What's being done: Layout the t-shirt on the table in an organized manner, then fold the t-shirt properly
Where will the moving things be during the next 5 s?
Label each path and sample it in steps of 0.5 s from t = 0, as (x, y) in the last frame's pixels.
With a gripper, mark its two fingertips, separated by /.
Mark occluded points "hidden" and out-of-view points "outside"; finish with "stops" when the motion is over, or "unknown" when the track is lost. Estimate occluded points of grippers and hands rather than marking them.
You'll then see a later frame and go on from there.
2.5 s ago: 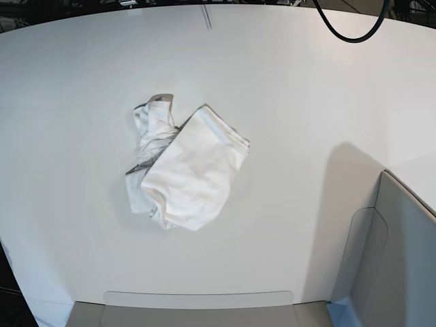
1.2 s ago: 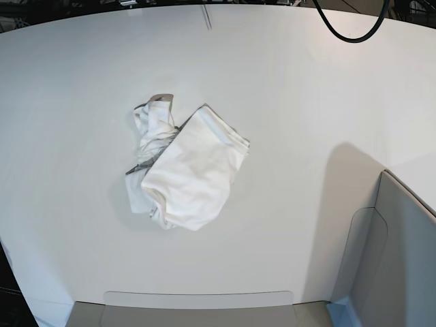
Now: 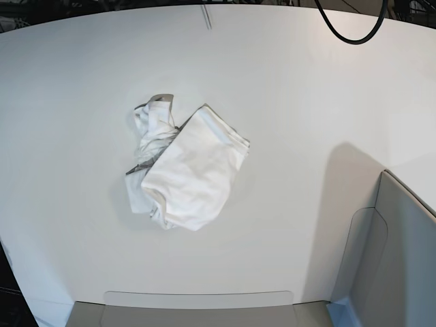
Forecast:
robot's left gripper: outside outside outside outside outside outside outside outside (348, 33)/(343, 34) (351, 100)/(347, 101) (337, 137)/(333, 138)
robot's right gripper: outside (88, 1)/(87, 1) outside outside outside outside outside outside (125, 31)/(124, 32) (115, 101)/(115, 101) (130, 143)/(125, 143)

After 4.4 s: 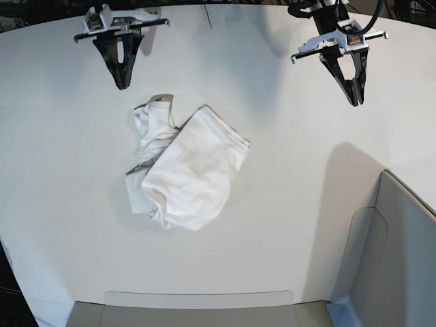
white t-shirt: (185, 166) (185, 166) (185, 166) (185, 166) (185, 166) (185, 166) (185, 166) (187, 166) (190, 166) (218, 144) (212, 135)
robot's left gripper: (353, 92)/(348, 93) (345, 131)/(340, 132) (296, 157)/(291, 156) (300, 171)/(295, 171) (312, 169)/(297, 168) (311, 168)/(295, 167) (312, 168)/(296, 167) (311, 168)/(295, 167) (311, 163)/(295, 162) stops
robot's right gripper: (120, 84)/(120, 84) (126, 139)/(122, 139) (135, 130)/(131, 129) (148, 128)/(137, 126) (143, 153)/(123, 151) (143, 160)/(125, 159) (159, 165)/(141, 167) (173, 163)/(154, 165) (179, 173)/(178, 173) (239, 144)/(238, 145) (247, 190)/(246, 191)

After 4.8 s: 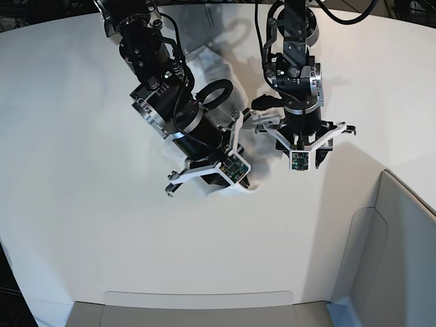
white t-shirt: (219, 129) (197, 146) (172, 148) (162, 148) (162, 148) (162, 148) (162, 148) (161, 148) (145, 146) (140, 142) (140, 142)
robot's left gripper: (310, 162)/(294, 161) (309, 162)/(293, 161) (308, 162)/(292, 161) (268, 182)/(252, 179) (288, 178)/(269, 175) (298, 178)/(280, 176) (297, 173)/(279, 172) (297, 173)/(279, 172) (298, 173)/(279, 172) (264, 176)/(245, 172) (259, 167)/(241, 162)
robot's right gripper: (236, 188)/(235, 188) (192, 235)/(191, 235) (81, 214)/(80, 214) (91, 187)/(78, 184) (146, 182)/(132, 188) (169, 161)/(157, 170) (150, 154)/(137, 162) (142, 163)/(141, 163) (51, 174)/(50, 173) (36, 144)/(35, 143) (50, 151)/(49, 150)

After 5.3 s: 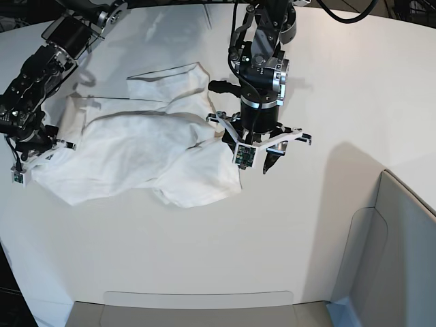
white t-shirt: (140, 142) (140, 142) (140, 142) (141, 145) (141, 149) (142, 151) (185, 161) (243, 176) stops
robot's left gripper: (259, 167)/(241, 162) (232, 110)/(215, 96) (231, 148)/(217, 133) (219, 145)/(211, 128) (232, 171)/(223, 155) (233, 165)/(230, 158) (300, 249)/(296, 248) (349, 306)/(345, 305) (346, 272)/(324, 266) (387, 223)/(362, 222) (394, 196)/(371, 194)
robot's right gripper: (49, 151)/(45, 150) (25, 144)/(11, 135) (39, 121)/(26, 111) (52, 122)/(38, 113) (54, 121)/(39, 113) (53, 119)/(38, 111) (53, 120)/(38, 112) (53, 121)/(39, 112) (63, 124)/(48, 116) (130, 143)/(112, 144) (194, 121)/(178, 134)

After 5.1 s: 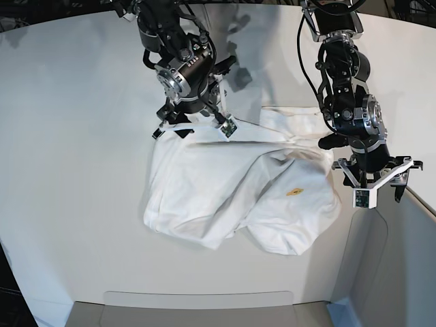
white t-shirt: (240, 177) (240, 177) (240, 177) (240, 178) (240, 180) (237, 179) (223, 173) (223, 174) (220, 173) (217, 172) (217, 172)
robot's left gripper: (395, 196)/(371, 195) (393, 196)/(369, 194) (393, 195)/(369, 194) (393, 195)/(369, 193) (393, 195)/(369, 193) (389, 187)/(366, 185) (396, 123)/(379, 120) (355, 113)/(339, 104) (303, 148)/(290, 136) (266, 153)/(254, 140) (281, 152)/(267, 142)
robot's right gripper: (198, 118)/(182, 131) (199, 108)/(182, 119) (198, 119)/(181, 128) (199, 123)/(182, 131) (182, 129)/(176, 131) (159, 149)/(157, 150) (141, 146)/(140, 146) (161, 177)/(160, 177) (129, 158)/(128, 158) (121, 145)/(120, 145) (118, 144)/(117, 144)

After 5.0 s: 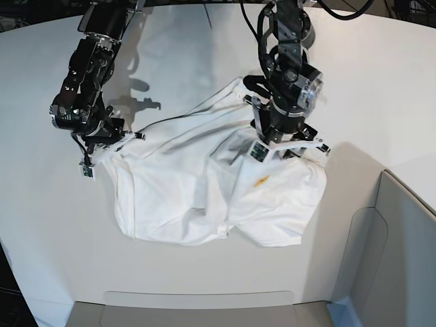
white t-shirt: (217, 172) (217, 172) (217, 172) (217, 172) (217, 172) (217, 172) (217, 172) (217, 172) (218, 173) (219, 174) (251, 182)
robot's left gripper: (281, 152)/(267, 142) (324, 157)/(311, 155) (278, 106)/(268, 104) (264, 112)/(255, 111) (271, 110)/(262, 108) (265, 106)/(256, 103) (254, 97)/(245, 92) (263, 101)/(253, 96) (251, 106)/(242, 101) (252, 107)/(251, 107) (366, 157)/(366, 157)
robot's right gripper: (118, 144)/(117, 144) (115, 144)/(114, 144) (116, 144)/(115, 144) (116, 140)/(115, 140) (116, 141)/(115, 141) (119, 148)/(118, 147) (123, 151)/(122, 151) (124, 151)/(123, 151) (122, 153)/(121, 152) (122, 149)/(121, 149) (123, 177)/(122, 177)

